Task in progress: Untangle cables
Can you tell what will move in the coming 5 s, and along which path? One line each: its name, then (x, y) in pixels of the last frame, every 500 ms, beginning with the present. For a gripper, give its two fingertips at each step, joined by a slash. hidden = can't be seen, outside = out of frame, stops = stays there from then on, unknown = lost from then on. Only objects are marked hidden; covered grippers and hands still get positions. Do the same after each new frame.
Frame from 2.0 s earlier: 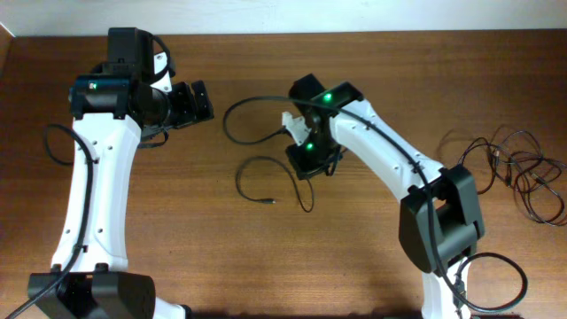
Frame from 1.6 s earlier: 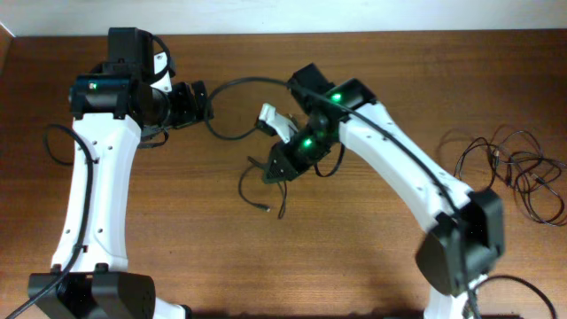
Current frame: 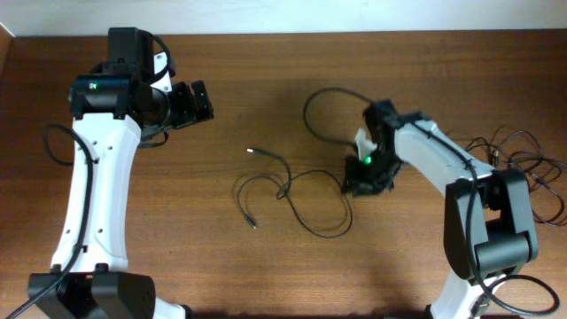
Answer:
short black USB cable: (296, 192) (296, 192) (296, 192) (294, 192) (292, 192) (290, 191) (287, 190) (286, 189) (286, 188) (285, 188) (275, 185)
robot's right gripper: (343, 192)/(353, 194) (317, 163)/(343, 167) (282, 169)/(305, 172) (295, 191)/(296, 191) (285, 194)/(289, 195) (272, 190)/(284, 188) (254, 204)/(265, 196) (251, 203)/(264, 192) (258, 198)/(272, 184) (264, 194)/(266, 191) (267, 193)/(267, 193)

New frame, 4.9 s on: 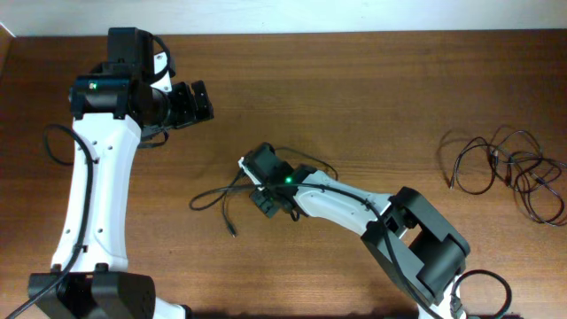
short black USB cable: (277, 184) (264, 188) (264, 206) (264, 206) (266, 200) (268, 193) (253, 187) (246, 162) (332, 110) (378, 119) (385, 130)
robot's left gripper: (168, 125)/(211, 109) (168, 125)/(211, 109) (168, 125)/(211, 109) (169, 120)/(212, 103) (128, 128)/(169, 102) (103, 140)/(143, 109) stops
robot's right gripper: (266, 193)/(266, 192) (263, 182)/(264, 181) (269, 196)/(270, 196) (255, 214)/(265, 208) (229, 228)/(251, 214) (215, 231)/(244, 215) (234, 226)/(234, 226) (230, 159)/(230, 159) (351, 75)/(351, 75) (399, 129)/(399, 129) (387, 138)/(418, 133)

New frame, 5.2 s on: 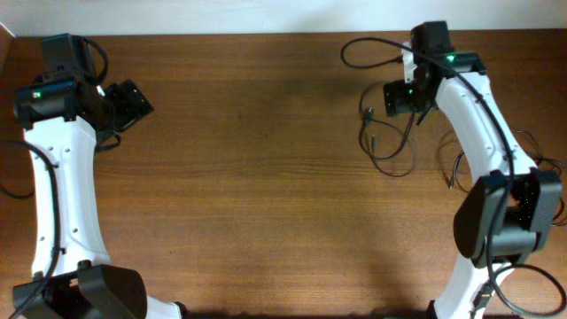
short black USB cable: (387, 131) (389, 132) (395, 130) (400, 130) stops
robot's left gripper: (103, 140)/(143, 109) (103, 140)/(143, 109) (103, 140)/(143, 110) (103, 140)/(143, 109) (103, 140)/(143, 109) (103, 140)/(143, 109) (103, 140)/(142, 109) (103, 140)/(143, 109) (103, 140)/(142, 109) (104, 140)/(143, 110) (82, 136)/(127, 101)
robot's right gripper: (389, 106)/(423, 101) (382, 132)/(382, 132) (404, 133)/(407, 133) (425, 139)/(435, 142) (414, 137)/(450, 150) stops

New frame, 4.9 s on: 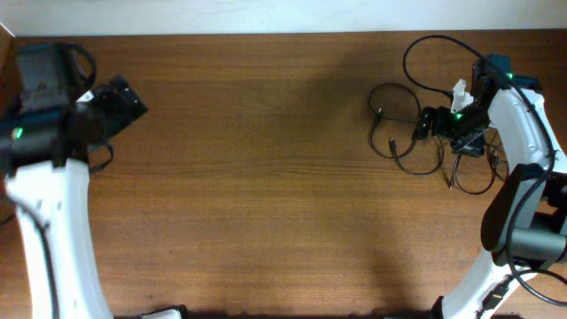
robot's left gripper: (92, 135)/(135, 101) (78, 153)/(125, 117) (134, 149)/(172, 129) (161, 195)/(196, 183) (170, 219)/(207, 208) (165, 195)/(211, 198) (160, 194)/(208, 197) stops
robot's right gripper: (414, 137)/(450, 150) (414, 137)/(450, 150) (414, 137)/(450, 150) (414, 137)/(450, 150) (414, 137)/(450, 150) (414, 137)/(450, 150) (414, 137)/(450, 150) (414, 137)/(450, 150) (414, 137)/(450, 150) (423, 122)/(462, 135) (471, 110)/(529, 118)

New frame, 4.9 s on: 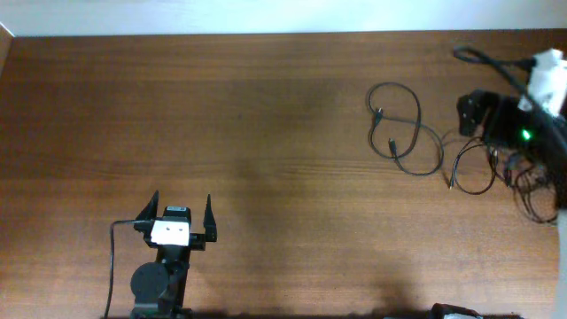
robot's right gripper: (462, 104)/(515, 113) (497, 161)/outside (487, 210)/(560, 212) (446, 255)/(503, 261) (452, 214)/(514, 212) (444, 181)/(509, 177) (423, 192)/(472, 192) stops

